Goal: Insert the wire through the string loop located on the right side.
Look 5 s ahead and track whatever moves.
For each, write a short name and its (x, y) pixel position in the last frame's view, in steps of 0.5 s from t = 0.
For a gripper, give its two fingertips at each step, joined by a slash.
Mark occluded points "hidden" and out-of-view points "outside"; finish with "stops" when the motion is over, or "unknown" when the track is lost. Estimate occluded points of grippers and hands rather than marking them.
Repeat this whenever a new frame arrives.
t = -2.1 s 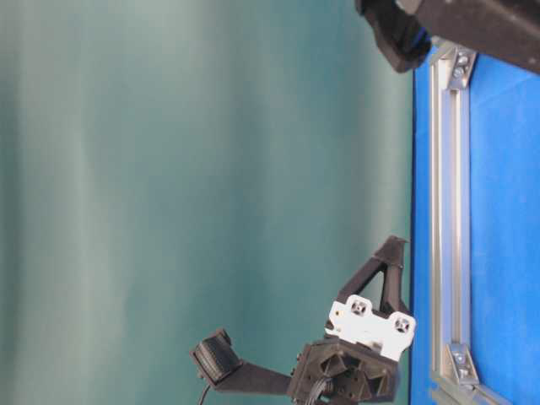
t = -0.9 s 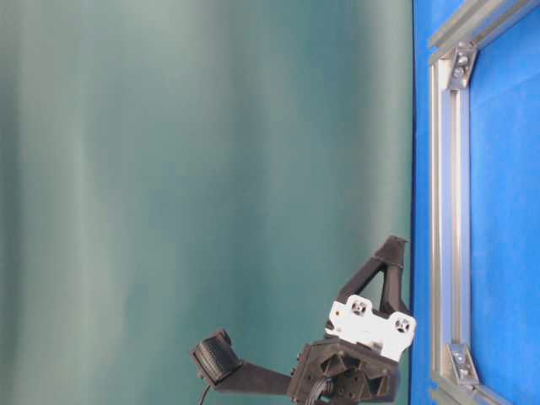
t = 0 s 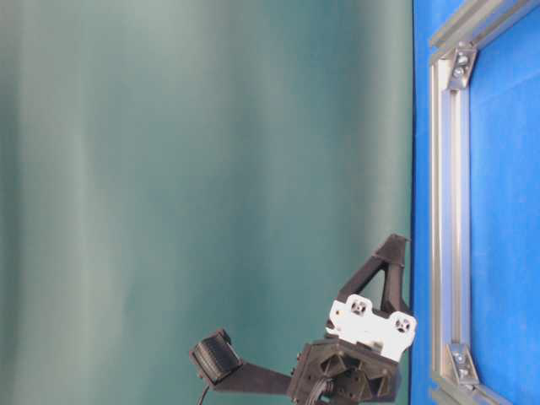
left gripper: (402, 235)/(397, 235) (402, 235)/(398, 235) (403, 235)/(399, 234) (403, 235)/(399, 234) (403, 235)/(399, 234) (403, 235)/(399, 234) (403, 235)/(399, 234) (405, 234)/(400, 233) (408, 233)/(403, 231) (443, 236)/(438, 234) (534, 247)/(531, 244)

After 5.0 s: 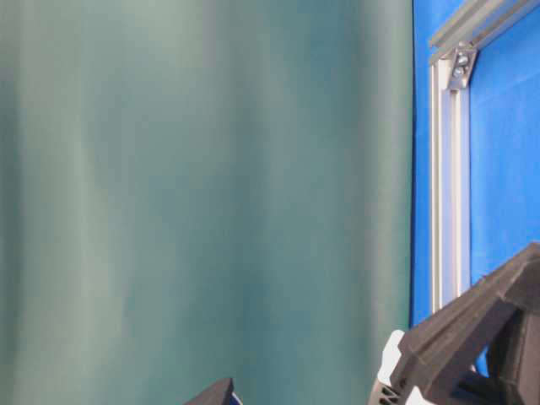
left gripper: (538, 248)/(536, 245) (512, 160)/(505, 157) outside outside outside outside outside outside outside outside outside

